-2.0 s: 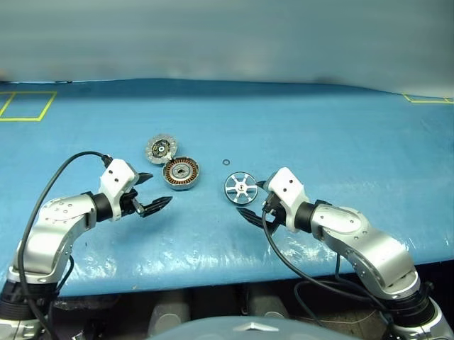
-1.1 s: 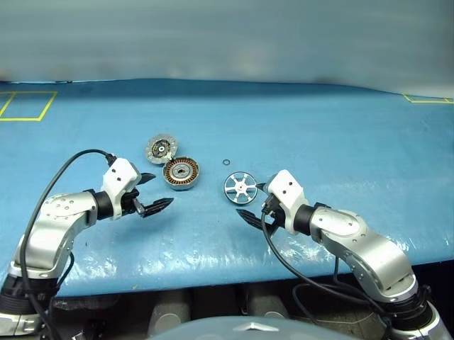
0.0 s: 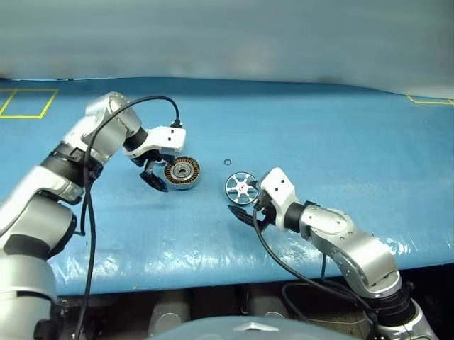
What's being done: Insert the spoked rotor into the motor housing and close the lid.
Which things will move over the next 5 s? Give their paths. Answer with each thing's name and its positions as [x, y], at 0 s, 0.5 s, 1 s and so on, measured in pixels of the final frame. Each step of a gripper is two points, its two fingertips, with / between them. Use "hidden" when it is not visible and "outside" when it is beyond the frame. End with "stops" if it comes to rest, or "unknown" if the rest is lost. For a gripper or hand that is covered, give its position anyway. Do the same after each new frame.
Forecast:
motor housing with copper coils: [182, 173] [184, 172] [184, 172] [184, 172] [184, 171] [183, 173] [191, 193] [197, 204] [209, 210] stops
round gray motor lid: hidden [165, 147] hidden hidden hidden hidden [187, 163] [193, 170] [198, 174] [196, 176] [194, 176]
left gripper: [175, 165]/[168, 191] [175, 173]/[166, 198] [180, 169]/[171, 193] [183, 169]/[176, 192] [184, 170]/[179, 187] [183, 173]/[178, 188] [190, 194]/[185, 208] [192, 207]/[185, 219] [215, 212]/[192, 229] [221, 176]/[201, 210] [189, 170]/[208, 203]
right gripper: [248, 183]/[228, 206] [248, 193]/[228, 215] [248, 195]/[229, 217] [249, 196]/[229, 219] [249, 195]/[229, 217] [247, 192]/[227, 214] [245, 190]/[225, 212] [246, 192]/[226, 213] [247, 192]/[226, 213] [248, 187]/[229, 208] [255, 143]/[234, 164]

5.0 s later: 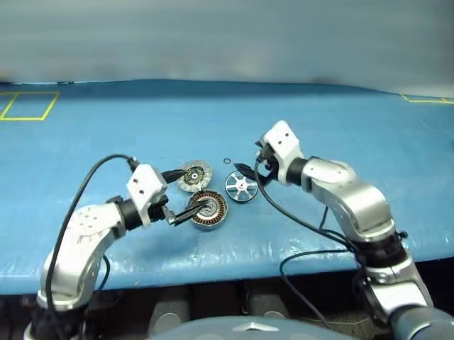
motor housing with copper coils: [209, 210] [205, 210] [204, 210] stops
round gray motor lid: [194, 176] [192, 176] [190, 177] [187, 178] stops
small black ring washer: [227, 161] [225, 161] [223, 161] [220, 161] [219, 161] hidden [212, 187] [201, 203] stops
left gripper: [189, 170]/[208, 203] [176, 191]/[202, 214] [166, 202]/[195, 220] [170, 206]/[198, 224] [172, 210]/[198, 226] [175, 206]/[200, 223] [174, 208]/[199, 225] [169, 207]/[194, 225] [173, 207]/[198, 226] [173, 209]/[197, 228] [171, 208]/[194, 228]
right gripper: [255, 143]/[234, 164] [241, 148]/[222, 162] [232, 154]/[216, 164] [224, 157]/[214, 164] [220, 151]/[217, 154] [220, 131]/[216, 133] [213, 185]/[210, 188] [203, 201]/[200, 204] stops

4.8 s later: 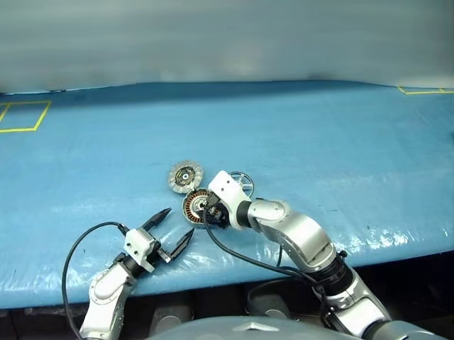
left gripper: [172, 208]/[194, 228] [169, 209]/[193, 229] [169, 210]/[192, 230] [169, 211]/[191, 231] [173, 214]/[187, 228] [168, 209]/[173, 214] [156, 194]/[159, 196] [166, 198]/[169, 200] [170, 205]/[172, 208] [173, 209]/[175, 211] [173, 209]/[175, 212]
right gripper: [204, 205]/[201, 208] [203, 201]/[200, 204] [201, 203]/[198, 206] [200, 206]/[197, 209] [200, 206]/[197, 209] [201, 205]/[198, 208] [215, 194]/[212, 197] [248, 176]/[245, 179] [240, 177]/[235, 182] [237, 181]/[231, 187] [238, 184]/[231, 191]

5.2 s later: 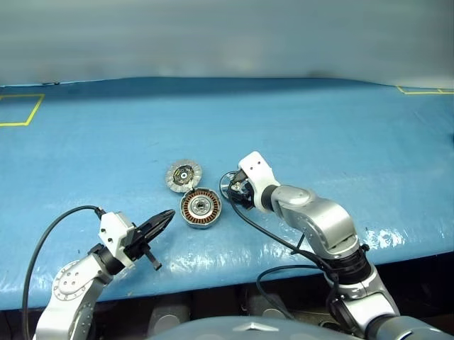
motor housing with copper coils: [201, 208] [200, 208] [200, 208] [200, 208] [200, 208] [200, 208] [200, 208] [202, 207] [204, 207] [206, 208] [210, 212]
round gray motor lid: [184, 176] [184, 176] [184, 176] [184, 176] [184, 176] [184, 176] [184, 176] [187, 175] [191, 174] [195, 174] [202, 175]
silver spoked rotor: [236, 188] [234, 187] [240, 176] [225, 179] [204, 201] [201, 203] [201, 205] [203, 205] [204, 205] [206, 206] [210, 210]
left gripper: [173, 209]/[175, 212] [172, 210]/[175, 212] [171, 210]/[173, 212] [173, 216]/[175, 218] [174, 227]/[176, 229] [175, 227]/[177, 229] [170, 224]/[173, 227] [155, 178]/[158, 181] [166, 170]/[168, 173] [176, 166]/[178, 168] [187, 166]/[188, 168]
right gripper: [238, 185]/[231, 191] [235, 186]/[231, 190] [241, 176]/[238, 179] [227, 178]/[223, 182] [206, 200]/[202, 203] [204, 203]/[200, 206] [196, 186]/[194, 189] [208, 198]/[206, 201] [208, 203]/[206, 206] [204, 205]/[202, 208] [203, 207]/[201, 210]

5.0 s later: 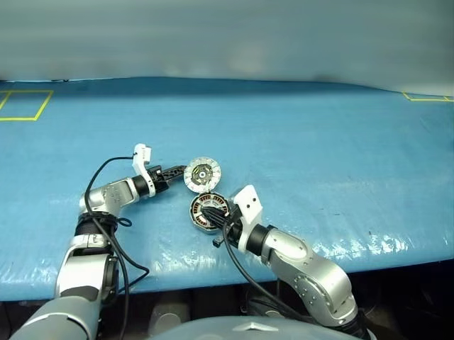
round gray motor lid: [202, 175] [209, 175] [214, 177] [214, 177] [214, 177] [216, 177] [219, 178] [216, 178] [216, 178] stops
left gripper: [187, 166]/[188, 168] [195, 163]/[196, 166] [199, 166]/[200, 168] [192, 166]/[193, 168] [195, 165]/[196, 168] [202, 164]/[204, 166] [213, 163]/[214, 166] [221, 162]/[223, 165] [214, 192]/[216, 194] [208, 222]/[210, 224] [208, 218]/[210, 220]
right gripper: [203, 207]/[201, 210] [206, 208]/[204, 212] [212, 211]/[210, 214] [214, 213]/[212, 216] [214, 213]/[212, 216] [216, 214]/[214, 217] [216, 216]/[214, 219] [217, 212]/[215, 215] [228, 182]/[226, 185] [239, 151]/[236, 154] [232, 158]/[230, 161]

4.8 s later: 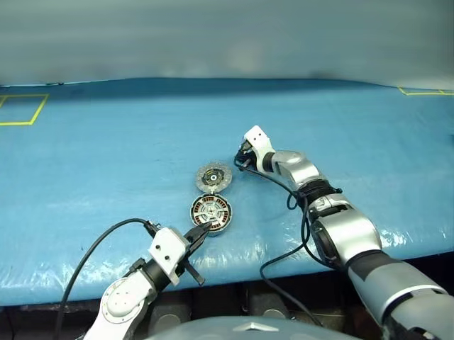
round gray motor lid: [214, 178] [211, 177] [206, 175] [201, 200] [201, 201] [201, 206] [201, 210] [201, 211] [201, 211] [202, 211] [205, 211]
left gripper: [210, 222]/[212, 224] [205, 212]/[208, 214] [205, 211]/[208, 212] [205, 211]/[208, 212] [207, 210]/[210, 212] [215, 225]/[218, 228] [200, 226]/[202, 229] [175, 216]/[177, 219] [169, 213]/[172, 214] [170, 212]/[173, 213] [174, 210]/[177, 212]
right gripper: [238, 156]/[235, 159] [224, 161]/[222, 164] [211, 174]/[210, 177] [196, 185]/[194, 188] [187, 192]/[185, 195] [197, 186]/[195, 190] [215, 182]/[208, 187] [208, 194]/[195, 201] [201, 204]/[186, 213] [199, 208]/[187, 215] [196, 212]/[192, 216]

